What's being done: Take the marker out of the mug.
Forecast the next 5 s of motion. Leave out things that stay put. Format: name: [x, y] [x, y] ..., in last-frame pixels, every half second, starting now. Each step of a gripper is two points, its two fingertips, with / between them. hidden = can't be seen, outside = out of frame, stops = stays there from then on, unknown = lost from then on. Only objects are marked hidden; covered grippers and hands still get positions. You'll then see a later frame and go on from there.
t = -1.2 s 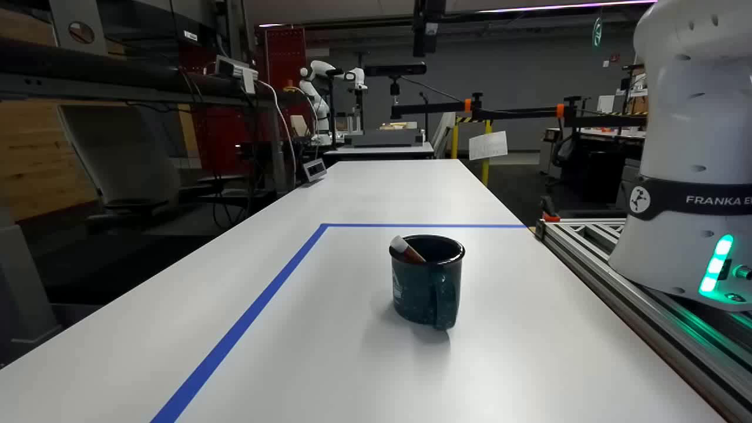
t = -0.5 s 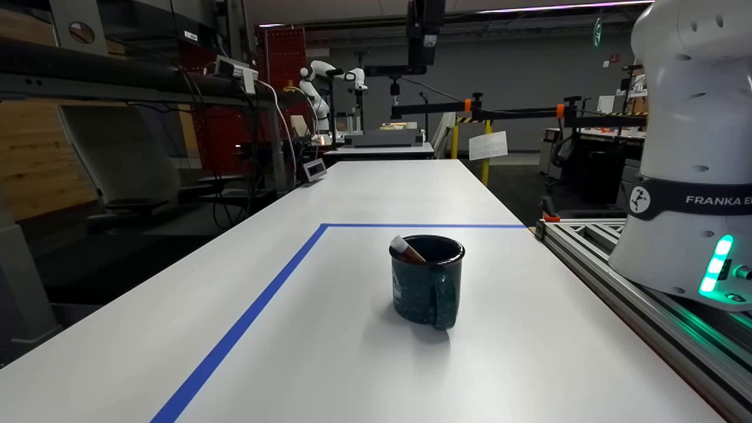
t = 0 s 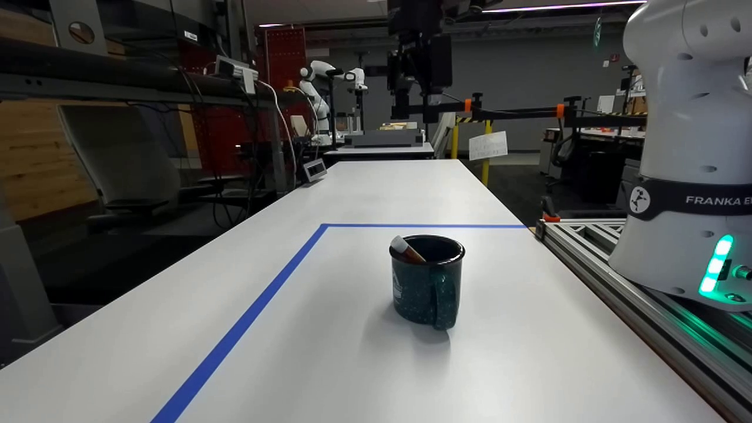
red-brown marker: [421, 267] [421, 267] [421, 267] [421, 267] [421, 267] [421, 267] [421, 267] [423, 267] [424, 264] [424, 235] [415, 186]
gripper: [403, 119]/[429, 124] [391, 128]/[412, 137] [384, 170]/[407, 183] [391, 191]/[411, 206] [393, 195]/[412, 211] [401, 225]/[424, 245] [397, 239]/[417, 259] [397, 248]/[403, 254] [398, 248]/[403, 253] [398, 214]/[404, 219] [392, 160]/[394, 162]

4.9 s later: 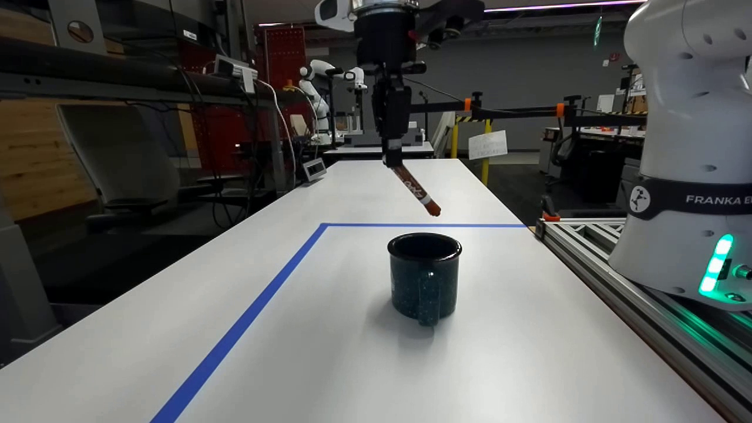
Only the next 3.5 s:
red-brown marker: [414, 187] [422, 182] [431, 231] [421, 243] [411, 254] [403, 263] stops
gripper: [391, 165]/[394, 167] [404, 162]/[405, 163] [411, 212]/[411, 214] [392, 239]/[392, 242] [370, 258]/[368, 263] [357, 238]/[352, 252] [360, 209]/[357, 224] [364, 203]/[361, 217]

